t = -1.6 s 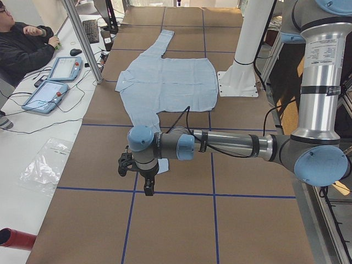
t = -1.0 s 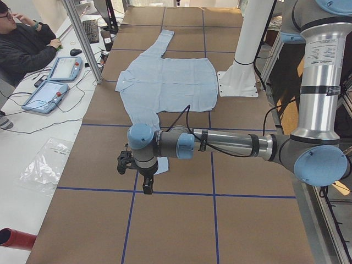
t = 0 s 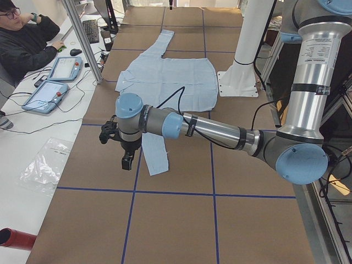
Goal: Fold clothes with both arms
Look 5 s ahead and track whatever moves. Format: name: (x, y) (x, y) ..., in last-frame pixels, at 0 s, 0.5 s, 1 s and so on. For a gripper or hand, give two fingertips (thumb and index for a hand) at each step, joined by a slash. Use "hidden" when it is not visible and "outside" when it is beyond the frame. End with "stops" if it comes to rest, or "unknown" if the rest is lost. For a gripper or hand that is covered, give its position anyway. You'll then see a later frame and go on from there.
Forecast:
hand on the left: (21, 22)/(18, 20) (22, 26)/(18, 25) (22, 29)/(19, 30) (23, 32)/(20, 33) (23, 31)/(20, 32) (24, 30)/(21, 31) stops
hand on the right: (61, 41)/(65, 46) (65, 41)/(69, 45) (69, 41)/(73, 45) (71, 41)/(75, 45) (67, 41)/(71, 45) (64, 42)/(68, 45) (62, 42)/(65, 45) (62, 42)/(65, 45) (62, 42)/(65, 45) (51, 40)/(56, 42) (32, 36)/(38, 36)
robot's right gripper: (172, 11)/(171, 9) (170, 20)/(170, 16) (171, 26)/(170, 23) (172, 30)/(172, 26) (172, 32)/(172, 28) (172, 34)/(171, 30) (172, 34)/(171, 31) (171, 34)/(171, 32) (170, 33)/(170, 33) (168, 30)/(168, 30) (158, 27)/(158, 27)

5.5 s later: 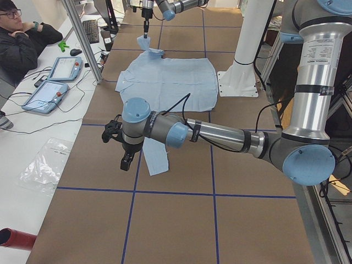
hand on the left: (22, 27)/(18, 30) (24, 26)/(20, 27) (25, 24)/(22, 24) stops
robot's left gripper: (127, 168)/(135, 151) (127, 172)/(135, 154) (125, 177)/(133, 159) (124, 176)/(133, 158) (123, 175)/(131, 157) (123, 174)/(131, 156) (120, 175)/(128, 156) (120, 180)/(127, 161) (122, 171)/(127, 151) (139, 159)/(139, 141) (153, 164)/(150, 149)
robot's right gripper: (145, 39)/(145, 39) (137, 64)/(137, 63) (141, 77)/(141, 77) (144, 83)/(144, 81) (139, 81)/(138, 76) (140, 82)/(140, 76) (139, 71)/(140, 64) (142, 60)/(142, 53) (145, 44)/(145, 37) (148, 30)/(147, 24) (149, 27)/(148, 22)

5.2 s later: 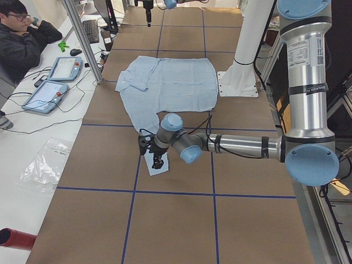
hand on the left: (26, 23)/(23, 23) (26, 23)/(23, 23) (26, 23)/(23, 23) (27, 20)/(23, 19) (27, 16)/(23, 13) (27, 20)/(23, 19) (26, 23)/(23, 23) stops
robot's left gripper: (153, 167)/(151, 154) (156, 172)/(154, 160) (159, 169)/(157, 157) (159, 172)/(157, 161) (161, 174)/(159, 163) (164, 174)/(161, 163) (165, 174)/(163, 164) (166, 174)/(164, 165) (166, 173)/(164, 165) stops

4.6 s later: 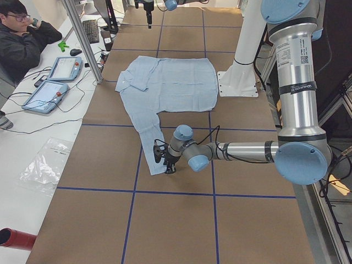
light blue long-sleeved shirt: (164, 92) (164, 92) (164, 91) (165, 90) (165, 88) (165, 87) stops
robot's left gripper: (167, 173)/(165, 165) (166, 170)/(165, 167) (166, 162)/(166, 162) (153, 138)/(153, 138) (133, 100)/(133, 100) (135, 73)/(135, 73) (142, 60)/(142, 60) (151, 60)/(151, 60) (150, 65)/(150, 64) (162, 62)/(161, 57) (161, 70)/(160, 58)
robot's right gripper: (150, 29)/(149, 24) (150, 29)/(149, 24) (150, 29)/(149, 24) (151, 29)/(150, 24) (156, 26)/(154, 21) (158, 24)/(157, 19) stops

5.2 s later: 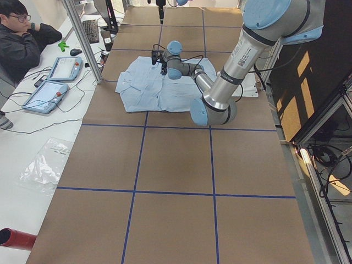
robot's left gripper: (162, 73)/(161, 61) (168, 79)/(167, 67) (174, 86)/(173, 74) (175, 87)/(174, 75) (175, 87)/(175, 75) (175, 87)/(175, 75) (175, 87)/(175, 76) (175, 88)/(175, 76) (176, 88)/(175, 76) (182, 93)/(180, 82) (200, 103)/(197, 93)
robot's right gripper: (162, 24)/(161, 20) (172, 31)/(171, 26) (186, 47)/(185, 42) (199, 59)/(198, 53) (203, 62)/(203, 56) (203, 62)/(203, 58) (204, 61)/(203, 59) (204, 62)/(204, 60) (204, 60)/(204, 60) stops

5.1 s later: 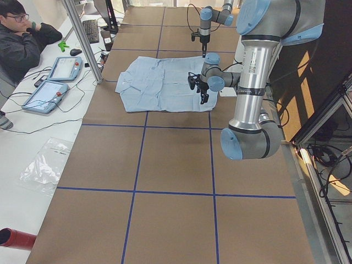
light blue long-sleeved shirt: (167, 85) (167, 85) (167, 85) (167, 85) (167, 84) (166, 84) (166, 84) (166, 84) (162, 83) (158, 83) (153, 83)
robot's left gripper: (202, 104)/(198, 94) (209, 107)/(206, 99) (209, 111)/(206, 103) (209, 112)/(206, 106) (208, 112)/(207, 108) (208, 110)/(208, 109) (207, 108)/(207, 108) (200, 106)/(200, 106) (196, 104)/(196, 104) (196, 99)/(196, 99) (180, 93)/(180, 93)
robot's right gripper: (204, 58)/(204, 58) (204, 58)/(204, 58) (203, 58)/(203, 58) (203, 58)/(203, 58) (202, 56)/(202, 56) (202, 56)/(202, 56) (200, 54)/(200, 54) (197, 52)/(197, 52) (194, 47)/(194, 47) (190, 43)/(190, 43) (180, 38)/(180, 38)

